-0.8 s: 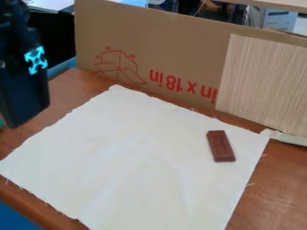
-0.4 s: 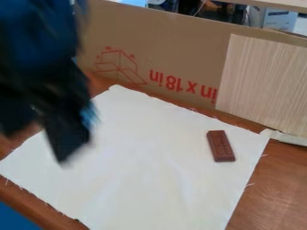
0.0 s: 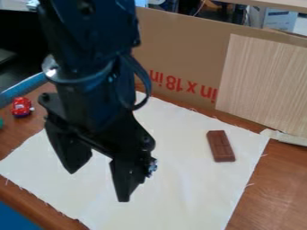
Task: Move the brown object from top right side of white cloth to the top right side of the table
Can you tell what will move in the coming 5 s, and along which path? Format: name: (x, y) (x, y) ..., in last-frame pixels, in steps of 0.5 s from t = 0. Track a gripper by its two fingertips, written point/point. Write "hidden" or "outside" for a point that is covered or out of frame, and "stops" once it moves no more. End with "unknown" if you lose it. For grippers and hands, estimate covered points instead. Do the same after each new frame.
brown chocolate bar: (221, 146) (221, 146) (221, 146) (221, 146) (221, 146) (221, 146) (221, 146) (221, 146) (235, 147) (254, 148) (272, 150)
black robot gripper: (71, 173)/(124, 201) (123, 167)/(173, 186) (168, 161)/(215, 172) (198, 159)/(240, 164) (212, 152)/(250, 152) (213, 150)/(249, 150) (213, 149)/(246, 150) (210, 151)/(242, 151) (223, 153)/(254, 154) (241, 154)/(269, 156) (259, 156)/(285, 158)

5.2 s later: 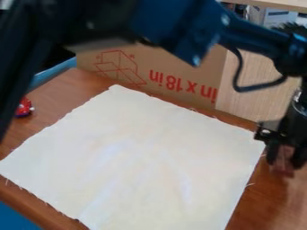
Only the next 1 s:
brown chocolate bar: (283, 159) (286, 170) (280, 177)
black robot gripper: (270, 164)/(296, 168) (272, 175)/(303, 182) (266, 169)/(305, 179)

